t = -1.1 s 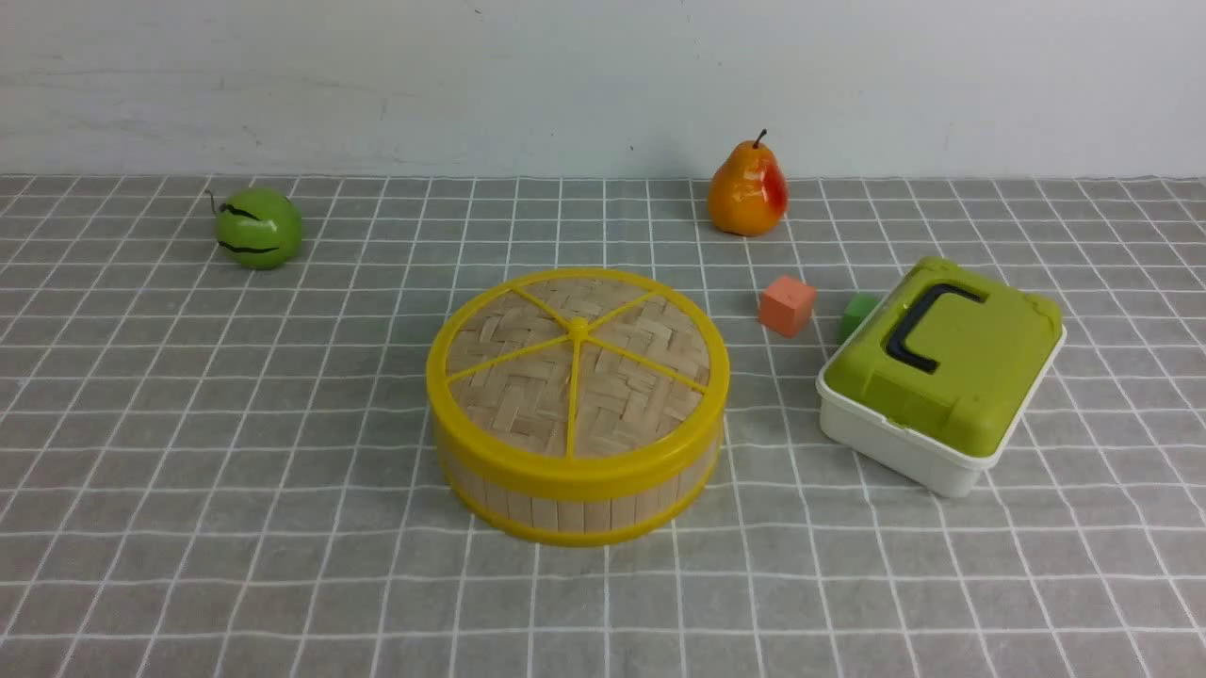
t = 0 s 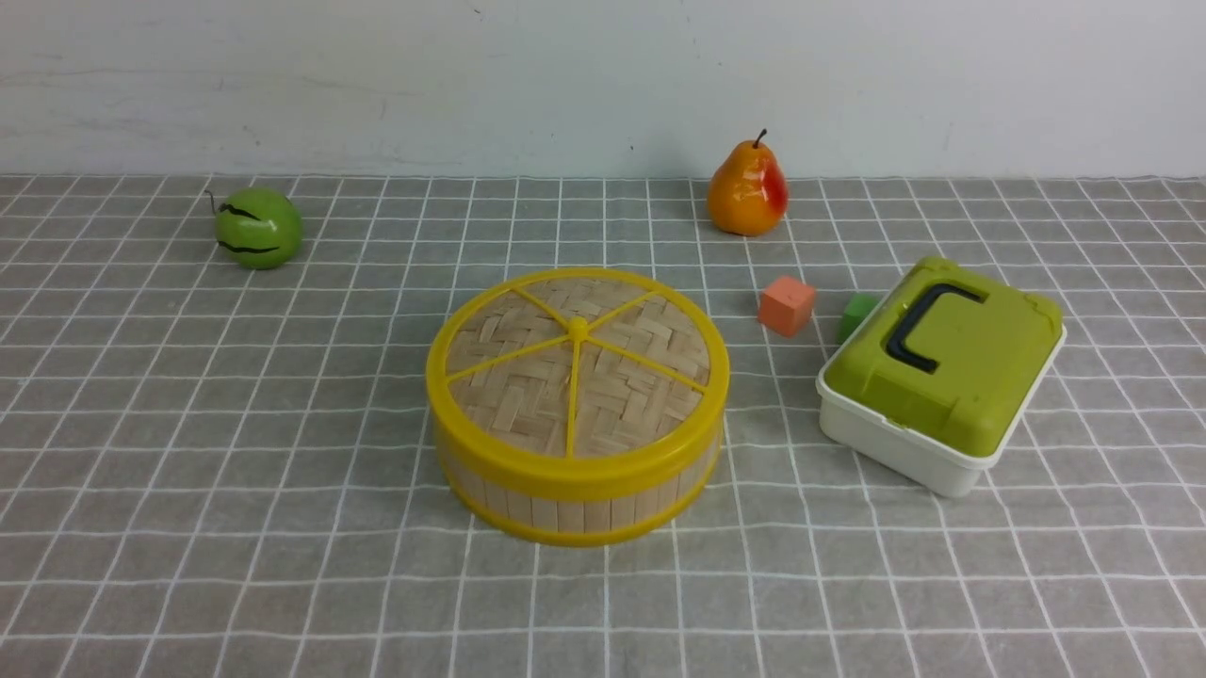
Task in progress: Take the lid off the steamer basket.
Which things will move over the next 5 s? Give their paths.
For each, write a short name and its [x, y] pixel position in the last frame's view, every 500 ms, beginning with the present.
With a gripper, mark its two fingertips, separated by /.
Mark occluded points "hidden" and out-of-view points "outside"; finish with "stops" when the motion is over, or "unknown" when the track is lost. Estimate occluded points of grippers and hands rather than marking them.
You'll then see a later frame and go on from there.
yellow-rimmed woven steamer lid: [577, 377] [577, 377] [577, 377] [577, 377] [577, 377] [577, 377] [577, 377] [570, 347] [562, 306] [301, 184] [179, 315]
robot's left gripper: outside outside outside outside [228, 40]/[228, 40] [531, 223]/[531, 223] [570, 294]/[623, 318] [567, 321]/[603, 340] [563, 263]/[578, 269] outside [173, 294]/[192, 293]

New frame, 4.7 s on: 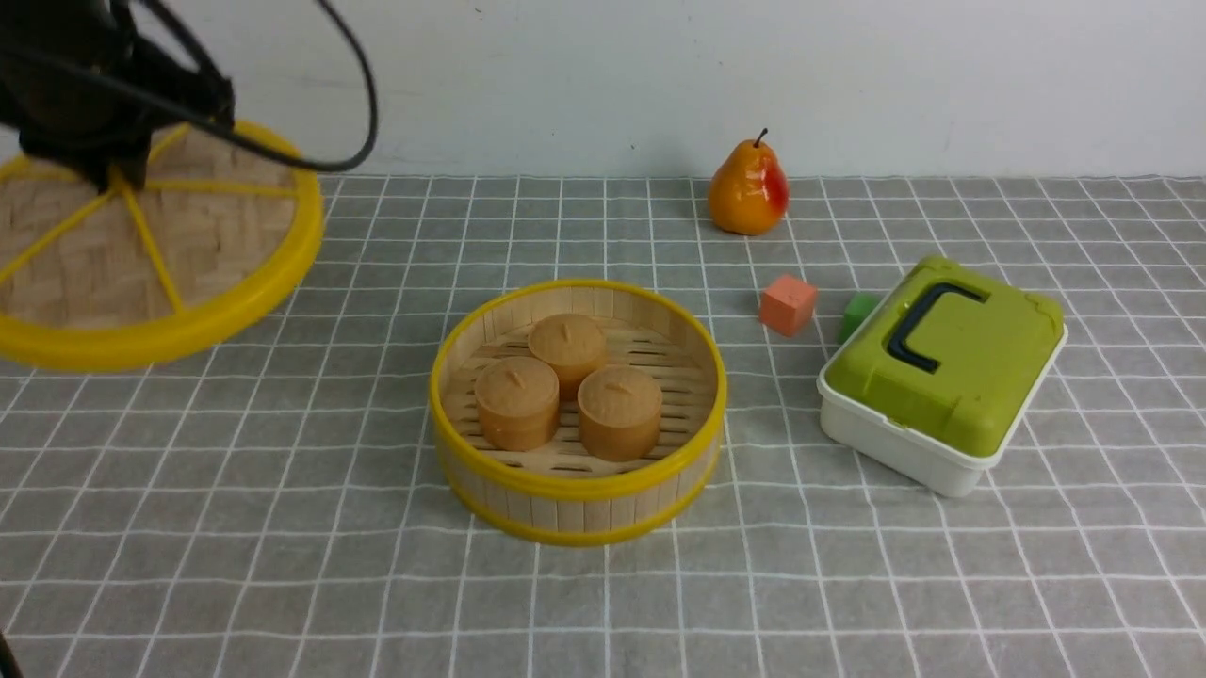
yellow-rimmed woven steamer lid: [134, 243] [219, 378] [238, 408] stops
robot's left gripper: [109, 174]/[131, 175] [208, 351]/[225, 349] [176, 286]/[235, 276] [52, 186]/[52, 186] outside outside outside stops

